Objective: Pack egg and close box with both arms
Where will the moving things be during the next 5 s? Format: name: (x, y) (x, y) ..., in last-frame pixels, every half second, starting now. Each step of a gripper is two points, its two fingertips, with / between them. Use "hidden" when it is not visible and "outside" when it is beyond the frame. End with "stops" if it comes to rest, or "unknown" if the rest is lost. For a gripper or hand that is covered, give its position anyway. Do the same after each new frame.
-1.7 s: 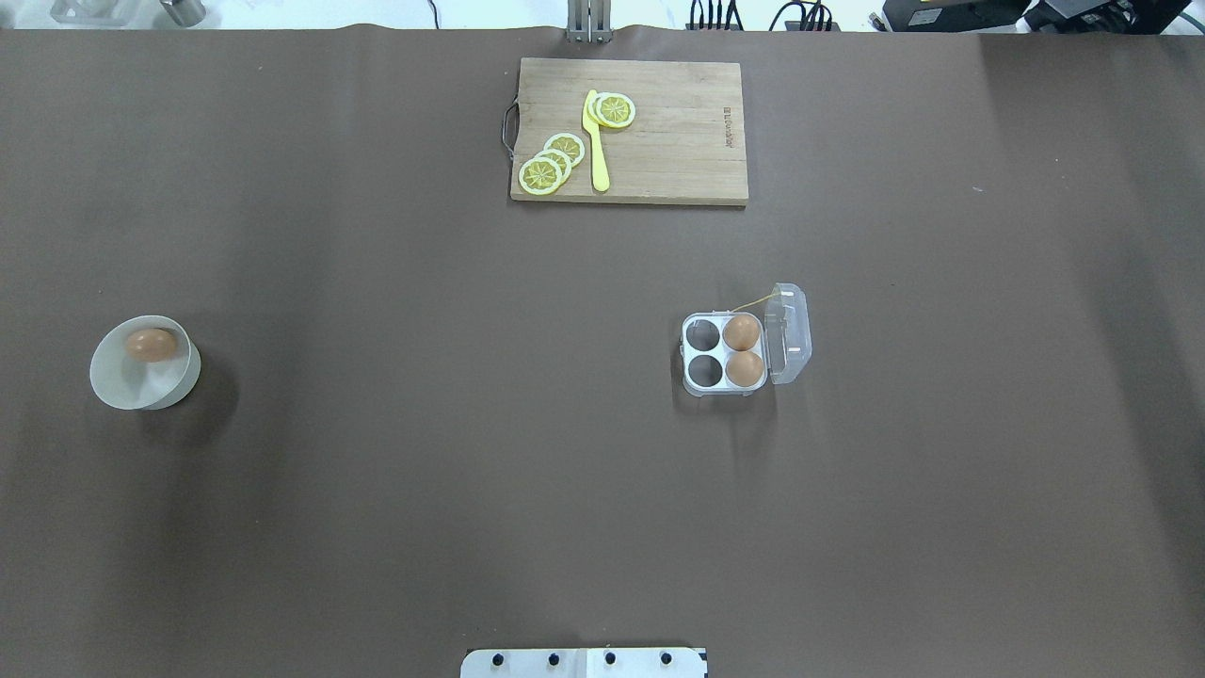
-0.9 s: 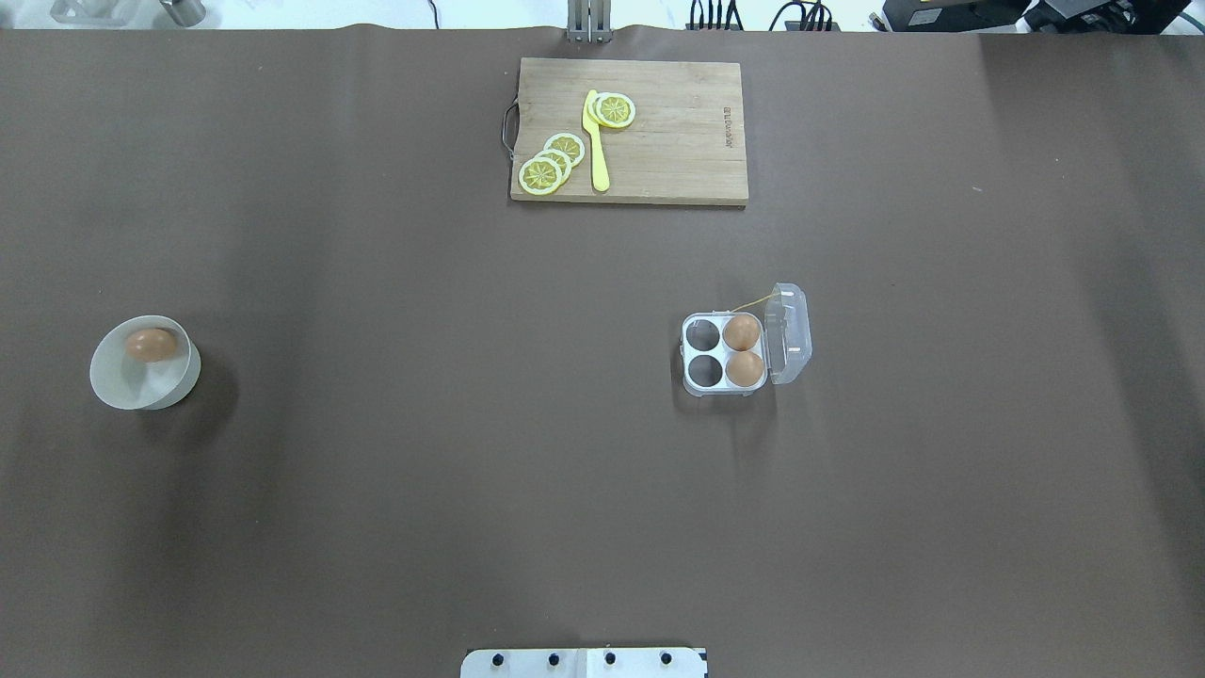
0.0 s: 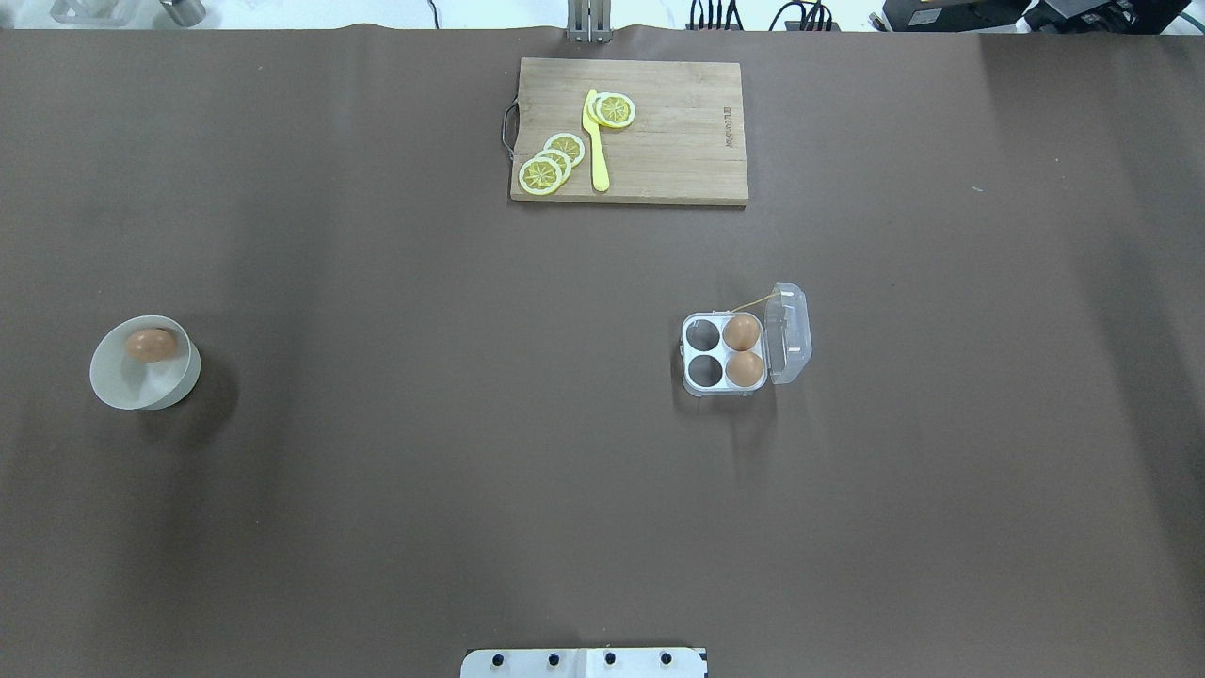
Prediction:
robot's left gripper: outside outside outside outside outside outside/(38, 235) (36, 292)/(108, 286) (73, 317)/(145, 312) (98, 333)/(161, 331) (111, 346)/(169, 345) (111, 350)/(169, 350)

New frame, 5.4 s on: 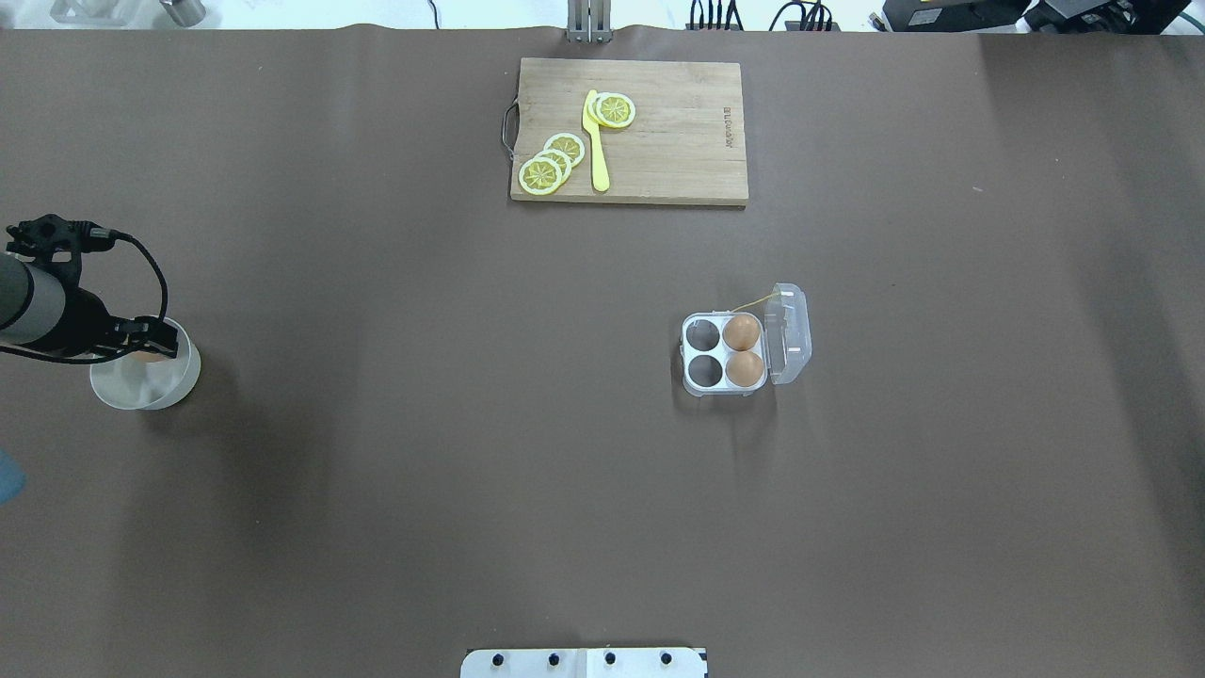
brown egg: (153, 345) (153, 345) (153, 345) (154, 342) (158, 335) (161, 329) (328, 254) (540, 281) (693, 309) (714, 337) (714, 351)
robot's left gripper: (114, 350)/(171, 350) (121, 348)/(177, 348) (125, 349)/(174, 349) (122, 349)/(169, 350) (94, 364)/(143, 365) (116, 345)/(164, 345) (315, 265)/(358, 246) (529, 299)/(570, 276) (665, 329)/(709, 305) (690, 352)/(734, 331) (689, 363)/(732, 343)

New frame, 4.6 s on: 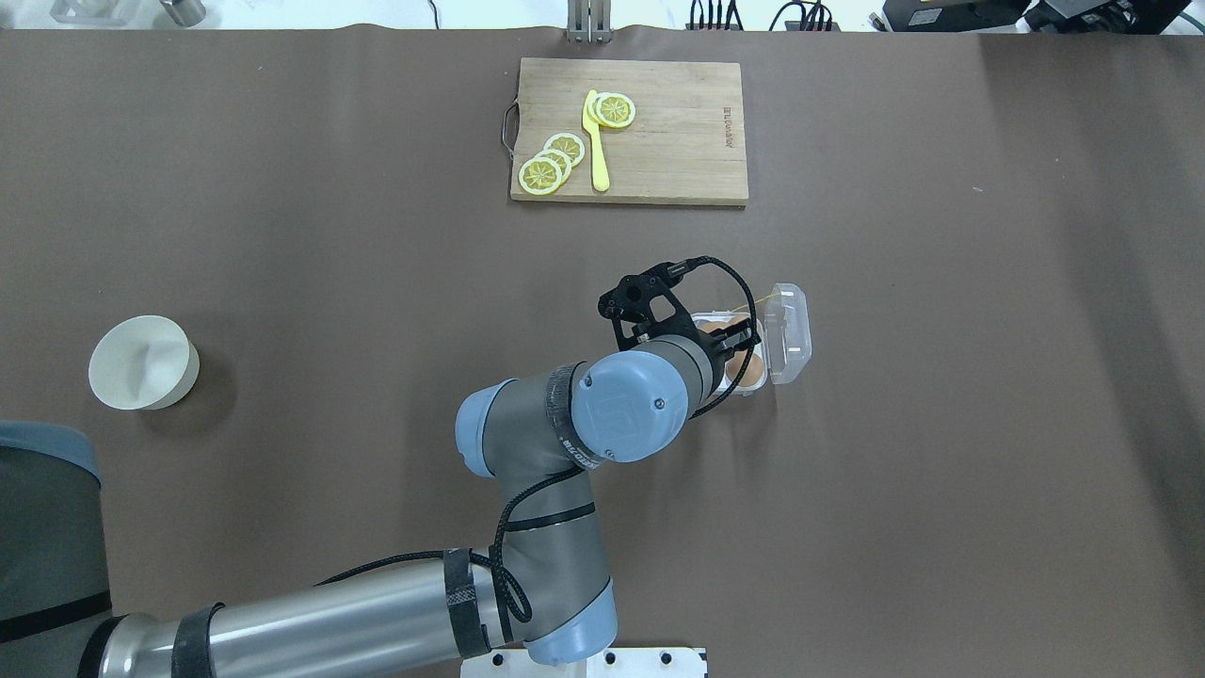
brown egg: (717, 341) (713, 353) (709, 362) stops
robot's left gripper: (690, 354)/(734, 333) (689, 363)/(732, 343) (656, 371)/(722, 342) (639, 357)/(706, 328) (537, 279)/(609, 245) (407, 185)/(484, 143) (330, 163)/(406, 122) (311, 167)/(387, 127) (298, 169)/(373, 129) (260, 181)/(335, 142) (144, 198)/(226, 178)
robot's right gripper: outside outside outside outside (1203, 220)/outside (1059, 262)/(1101, 270) (891, 316)/(891, 316) (828, 347)/(828, 347) (717, 323)/(717, 323) (672, 267)/(697, 278) (859, 161)/(927, 185)

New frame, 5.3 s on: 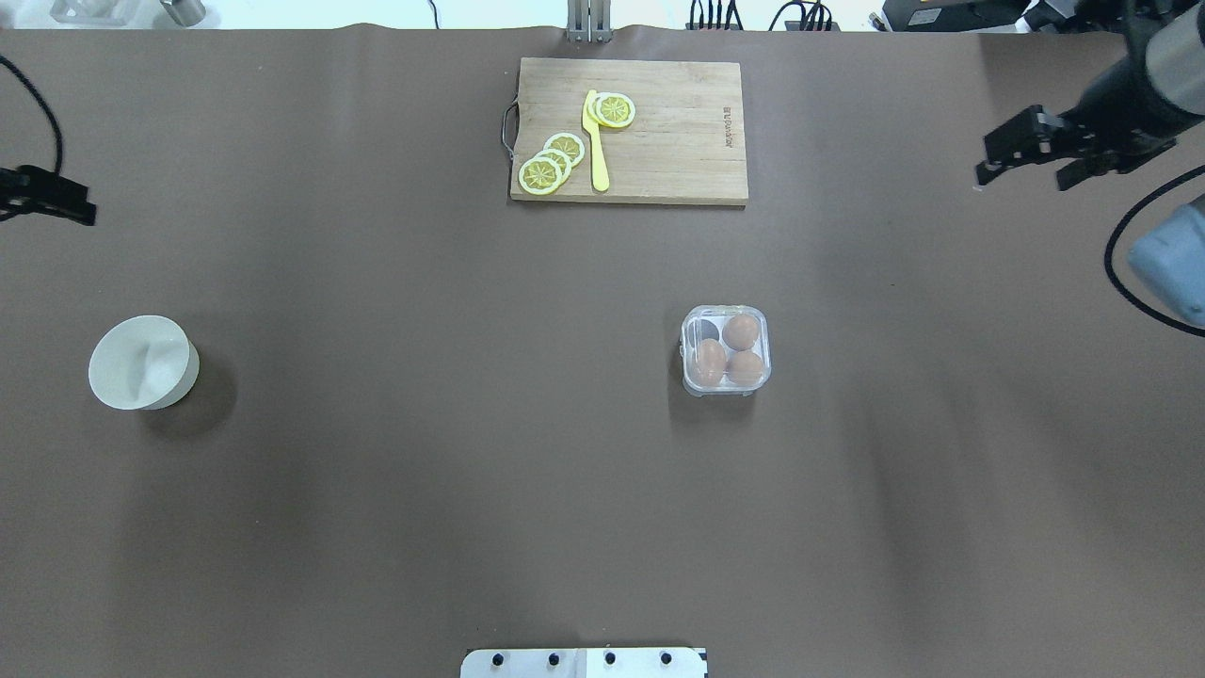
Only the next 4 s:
robot's left gripper: (7, 211)/(96, 215) outside outside outside outside stops
robot's right gripper: (979, 176)/(1054, 180) outside outside outside outside outside outside stops

